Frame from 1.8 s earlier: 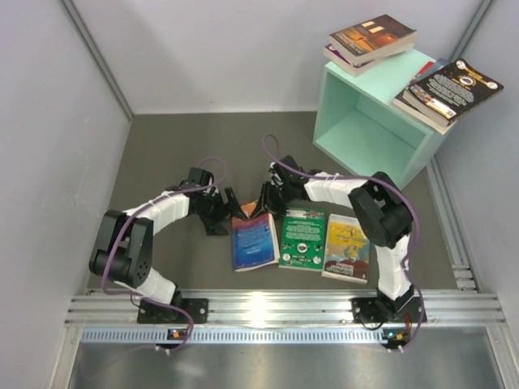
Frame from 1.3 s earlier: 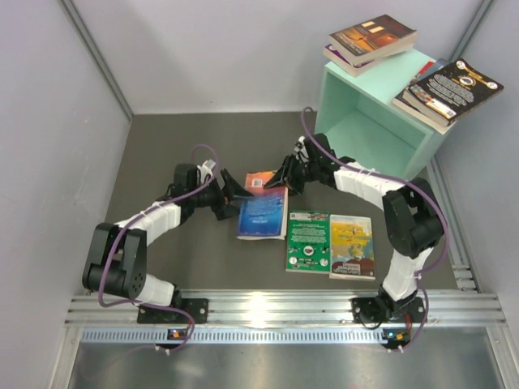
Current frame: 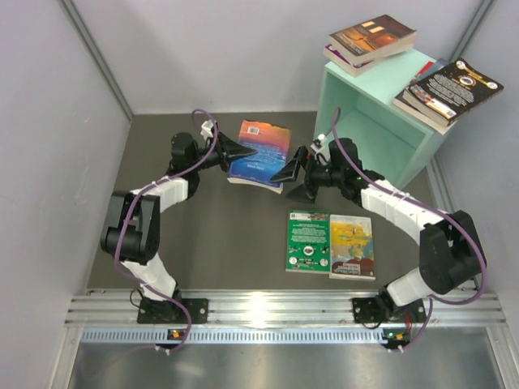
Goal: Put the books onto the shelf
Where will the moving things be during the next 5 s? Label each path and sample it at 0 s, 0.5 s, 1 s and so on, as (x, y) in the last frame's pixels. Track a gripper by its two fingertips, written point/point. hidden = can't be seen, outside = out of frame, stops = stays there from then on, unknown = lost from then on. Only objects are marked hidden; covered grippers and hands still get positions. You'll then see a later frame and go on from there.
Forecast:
blue and orange book: (260, 156) (261, 156) (267, 167) (286, 179) (310, 171) (333, 163) (342, 156) (339, 150) (340, 142) (344, 139) (345, 135)
robot's left gripper: (256, 156)/(256, 151) (255, 157)/(255, 151) (266, 171)/(268, 166) (269, 204)/(283, 191) (241, 200)/(256, 188) (239, 208)/(254, 197) (237, 210)/(253, 200) (234, 222)/(250, 211) (232, 228)/(246, 216) (228, 224)/(242, 212) (228, 225)/(241, 212)
robot's right gripper: (271, 180)/(284, 195) (273, 173)/(275, 177) (283, 186)/(285, 190) (298, 194)/(301, 198) (336, 183)/(340, 188) (347, 161)/(351, 166) (347, 168)/(350, 173) (344, 159)/(345, 165) (347, 154)/(348, 160) (351, 155)/(351, 161) (348, 135)/(350, 159)

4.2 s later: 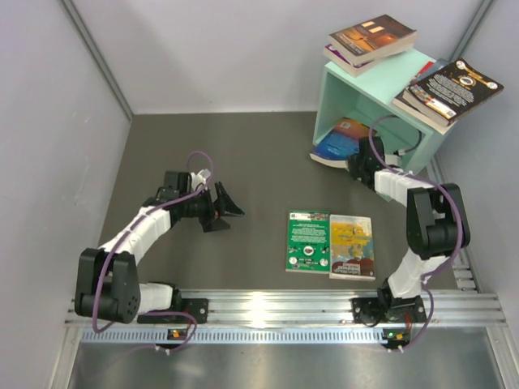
yellow book with teal back: (352, 247) (352, 247) (352, 247) (352, 247) (352, 247) (352, 247) (352, 247) (324, 243) (294, 238) stops
green book with red front: (308, 241) (308, 241) (308, 241) (308, 241) (308, 241) (308, 241) (308, 241) (281, 242) (252, 242) stops
robot's left gripper: (230, 226)/(244, 214) (228, 224)/(241, 211) (228, 224)/(241, 211) (228, 224)/(241, 210) (232, 229)/(247, 217) (262, 232)/(281, 224) (270, 230)/(289, 224) (266, 213)/(288, 208) (256, 228)/(278, 223) (268, 233)/(292, 228) (275, 230)/(298, 225)
robot's right gripper: (351, 158)/(352, 164) (350, 151)/(351, 158) (346, 135)/(349, 160) (345, 161)/(356, 184) (339, 185)/(361, 204) (348, 239)/(374, 254) (351, 245)/(378, 259) (300, 237)/(327, 243) (298, 231)/(319, 246) (307, 230)/(327, 247) (313, 228)/(333, 246)

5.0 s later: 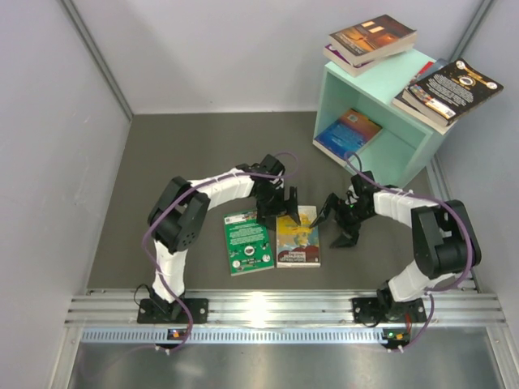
yellow book with teal back: (298, 237) (298, 236) (301, 230) (305, 220) (312, 213) (318, 217) (323, 215) (325, 214) (328, 211) (330, 208) (305, 186)
robot's left gripper: (277, 229)/(299, 224) (288, 229)/(295, 226) (293, 224)/(298, 222) (296, 204)/(299, 200) (304, 205)/(306, 201) (282, 172)/(310, 175) (299, 206)/(325, 226) (312, 217)/(335, 240) (315, 223)/(325, 235) (315, 218)/(321, 223) (290, 190)/(296, 190)
robot's right gripper: (312, 228)/(331, 246) (306, 232)/(317, 246) (307, 227)/(323, 242) (314, 213)/(331, 225) (315, 208)/(318, 211) (324, 215)/(327, 218) (330, 205)/(333, 209) (331, 205)/(334, 209) (329, 199)/(332, 203) (332, 190)/(342, 207) (356, 170)/(374, 194)

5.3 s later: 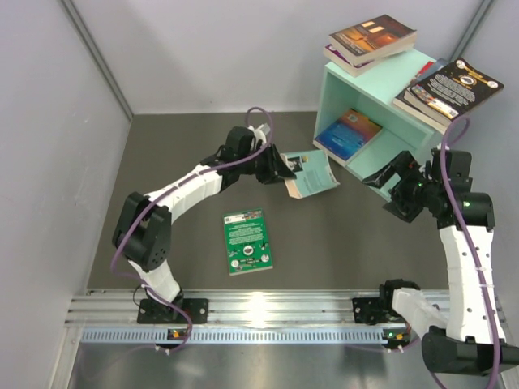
yellow book with teal back: (310, 173) (327, 153) (336, 140) (344, 134) stops
green book with red front: (248, 241) (248, 241) (248, 241) (248, 241) (248, 241) (248, 241) (248, 242) (248, 243) (247, 244) (253, 239) (259, 228)
robot's left gripper: (291, 178)/(296, 176) (305, 160)/(307, 157) (318, 154)/(319, 150) (330, 146)/(334, 132) (311, 161)/(325, 142) (267, 160)/(291, 150) (225, 237)/(251, 230) (226, 262)/(250, 252) (240, 268)/(260, 254) (235, 236)/(253, 222) (221, 194)/(246, 191)
robot's right gripper: (365, 181)/(385, 204) (367, 189)/(387, 213) (368, 196)/(388, 220) (368, 203)/(389, 227) (365, 204)/(385, 227) (326, 202)/(346, 218) (277, 226)/(298, 234) (247, 233)/(266, 240) (247, 230)/(261, 234) (257, 244)/(260, 245) (267, 227)/(270, 228)

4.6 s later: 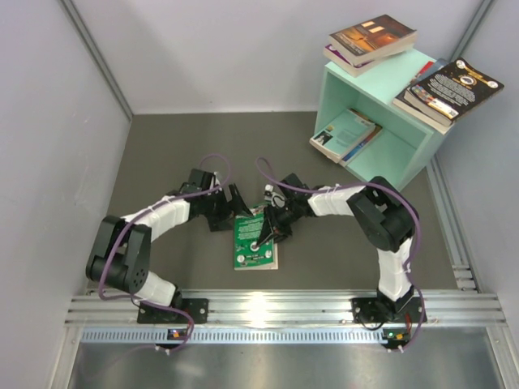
green book with red front: (255, 237) (261, 224) (267, 211) (273, 201) (276, 197) (271, 184) (260, 178) (270, 157) (274, 148) (276, 149) (279, 152)
robot's left gripper: (232, 227)/(252, 215) (228, 195)/(254, 198) (242, 202)/(267, 218) (257, 208)/(278, 227) (267, 213)/(270, 216) (266, 199)/(270, 201) (243, 190)/(246, 188) (261, 164)/(262, 162) (259, 161)/(258, 158) (265, 159)/(263, 156) (266, 160)/(264, 156)
robot's right gripper: (259, 245)/(261, 246) (265, 215)/(268, 218) (265, 201)/(268, 203) (266, 197)/(269, 200) (272, 203)/(275, 206) (278, 181)/(302, 191) (334, 173)/(354, 187) (319, 176)/(327, 198) (312, 158)/(318, 181) (292, 141)/(298, 160) (293, 142)/(293, 147)

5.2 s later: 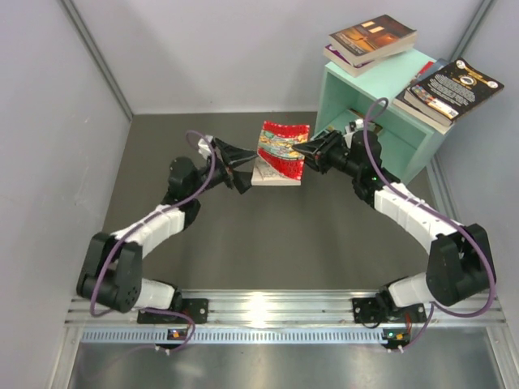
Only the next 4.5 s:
green book with red front: (281, 153) (288, 164) (290, 171) (294, 176) (290, 178) (298, 166) (337, 138) (344, 127) (338, 136) (336, 137)
robot's left gripper: (263, 172)/(259, 152) (238, 152)/(263, 149) (288, 184)/(314, 203) (284, 185)/(302, 205) (288, 192)/(292, 196) (291, 170)/(295, 171) (324, 150)/(326, 147) (329, 131)/(340, 115) (295, 150)/(313, 135) (300, 140)/(300, 140)
robot's right gripper: (295, 146)/(296, 150) (302, 158)/(304, 162) (302, 161)/(303, 165) (301, 166)/(303, 170) (304, 166)/(309, 177) (351, 143)/(371, 161) (364, 177)/(388, 196) (365, 183)/(389, 202) (358, 184)/(382, 203) (349, 184)/(374, 202)

